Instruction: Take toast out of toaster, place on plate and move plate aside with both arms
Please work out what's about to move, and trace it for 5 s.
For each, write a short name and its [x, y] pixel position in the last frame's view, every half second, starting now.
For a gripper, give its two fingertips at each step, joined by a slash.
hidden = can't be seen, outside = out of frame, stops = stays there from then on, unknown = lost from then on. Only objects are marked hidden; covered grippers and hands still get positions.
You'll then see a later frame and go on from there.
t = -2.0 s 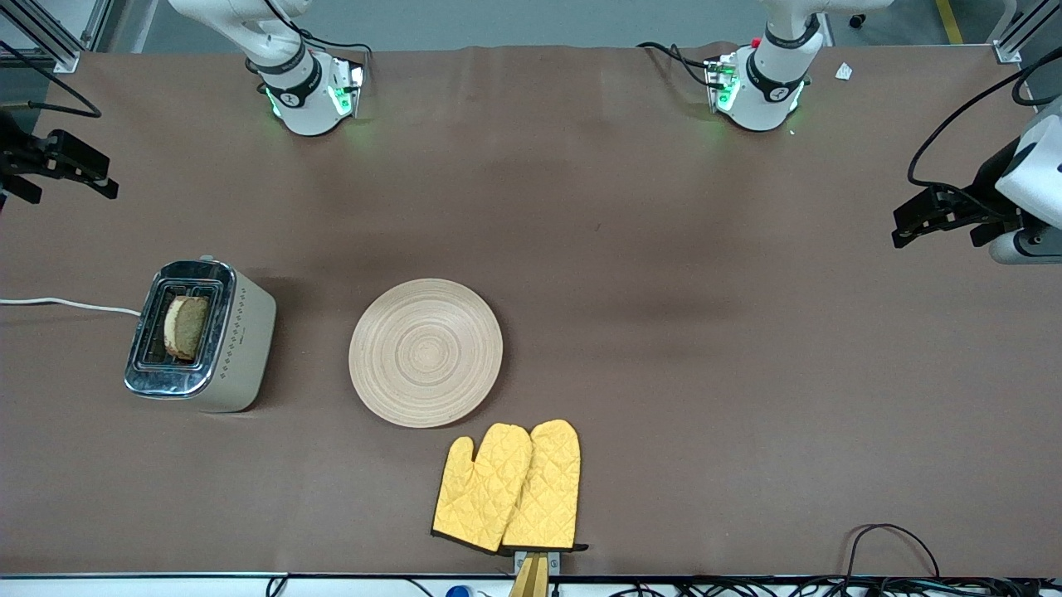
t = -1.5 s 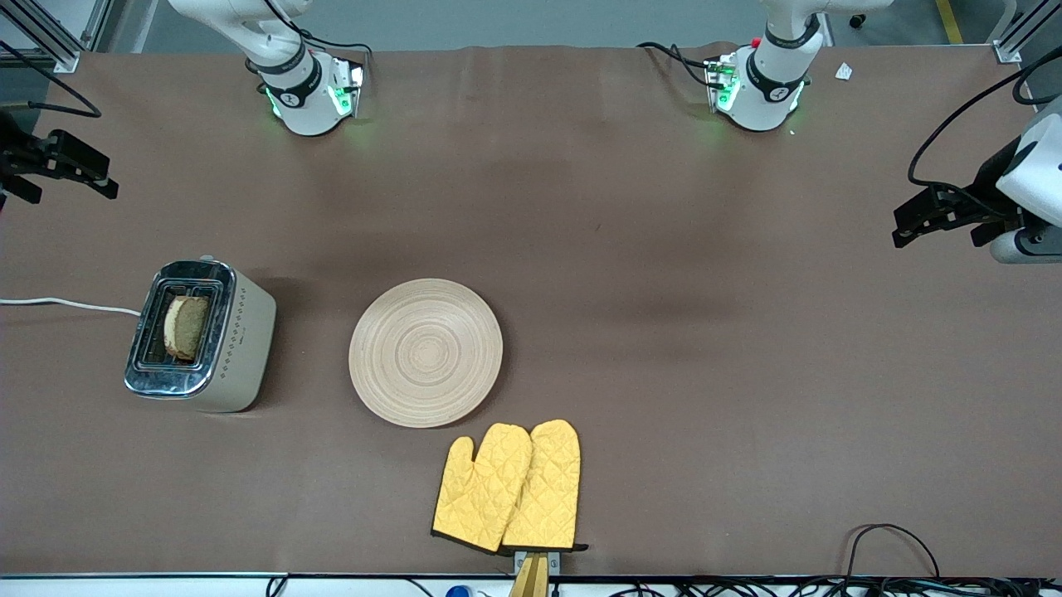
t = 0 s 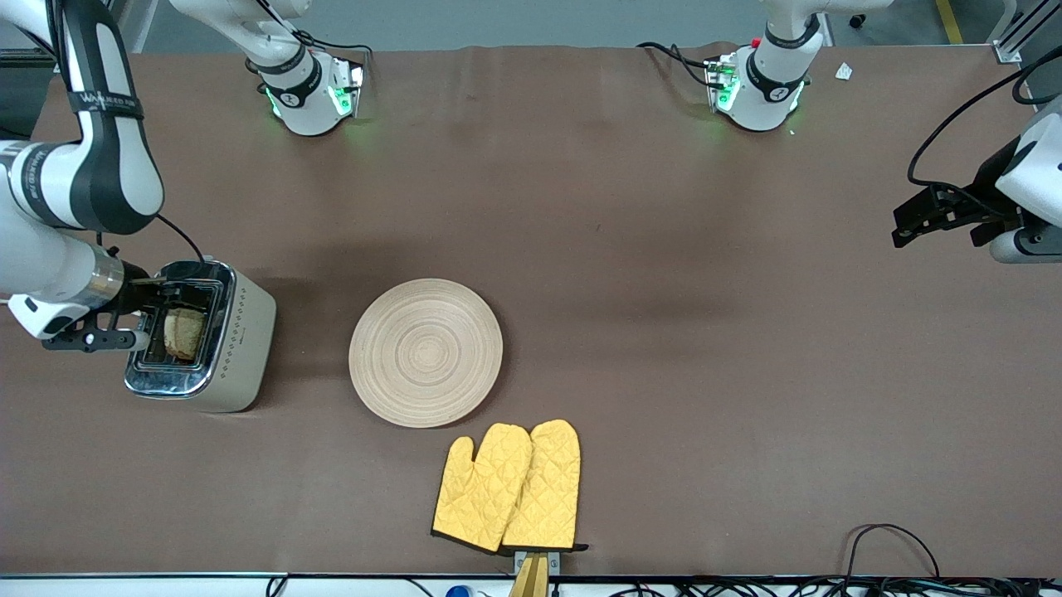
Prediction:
slice of toast: [191, 327] [189, 327] [182, 327] [175, 325] [264, 314] [375, 342] [427, 344] [422, 348] [406, 350] stops
robot's left gripper: [898, 241]/[970, 240] [898, 241]/[970, 240] [898, 241]/[970, 240] [899, 241]/[971, 240] [899, 241]/[971, 240] [900, 241]/[971, 240] [899, 241]/[971, 240] [899, 241]/[971, 240] [893, 240]/[965, 239] [787, 256]/[845, 263] [675, 333]/[712, 329]
robot's right gripper: [152, 308]/[203, 307] [165, 315]/[197, 315] [170, 315]/[175, 315] [138, 308]/[145, 308] [241, 297]/[247, 297] [361, 322]/[366, 323] [426, 327]/[430, 327] [393, 334]/[398, 334] [374, 333]/[388, 335] [330, 335]/[370, 341] [272, 327]/[316, 332]

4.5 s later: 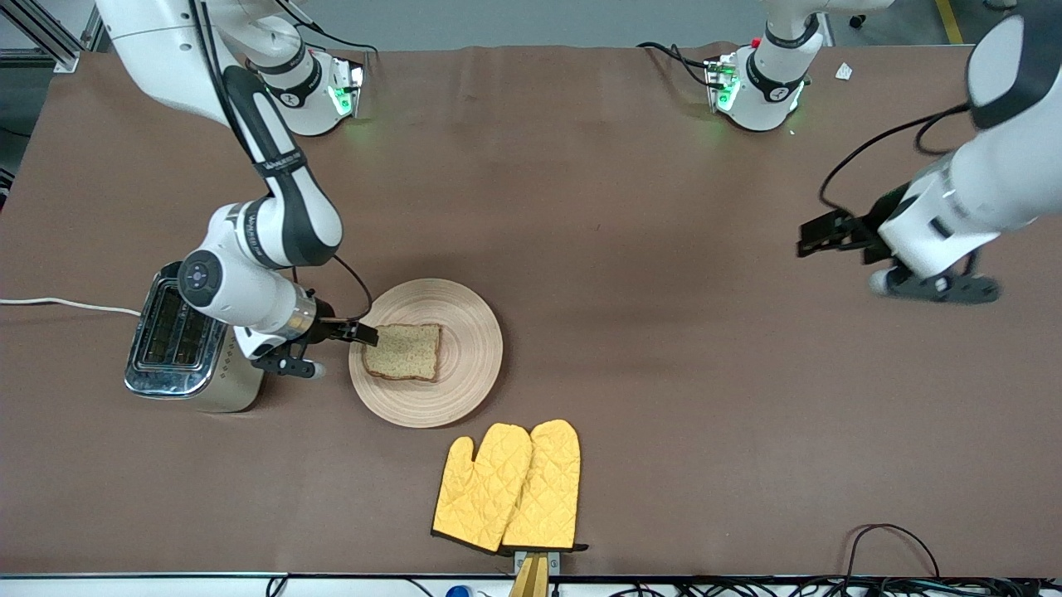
slice of toast: [402, 352] [402, 352] [402, 352] [402, 352] [402, 352] [396, 353] [392, 357] [432, 377] [567, 372] [659, 364] [710, 353]
round wooden plate: [425, 352] [425, 352] [425, 352] [425, 352] [425, 352] [419, 353] [416, 357] [457, 378] [594, 375] [687, 367] [737, 356]
robot's left gripper: [801, 251]/[861, 258] [686, 327]/[725, 324] [572, 348]/[601, 341] [500, 336]/[529, 333] [479, 343]/[508, 341] [471, 340]/[486, 341] [474, 344]/[477, 344] [513, 368]/[516, 368] [654, 369]/[655, 370] [783, 364]/[784, 365] [816, 349]/[816, 349]
robot's right gripper: [334, 335]/[373, 341] [284, 331]/[327, 336] [136, 268]/[190, 269] [57, 213]/[124, 215] [17, 203]/[92, 204] [6, 206]/[81, 206] [9, 206]/[83, 206] [20, 207]/[95, 206] stops

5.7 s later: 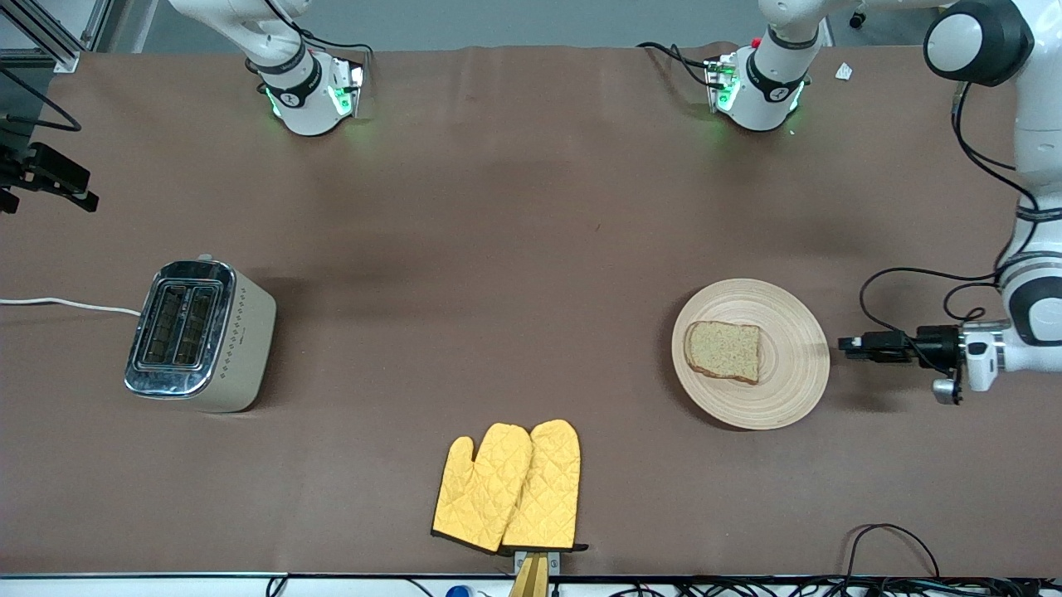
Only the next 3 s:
robot's left gripper: [841, 345]/[848, 354] [882, 355]/[915, 372] [859, 305]/[916, 320] [858, 249]/[925, 259] [863, 236]/[931, 248] [869, 230]/[941, 242] [890, 228]/[966, 237]

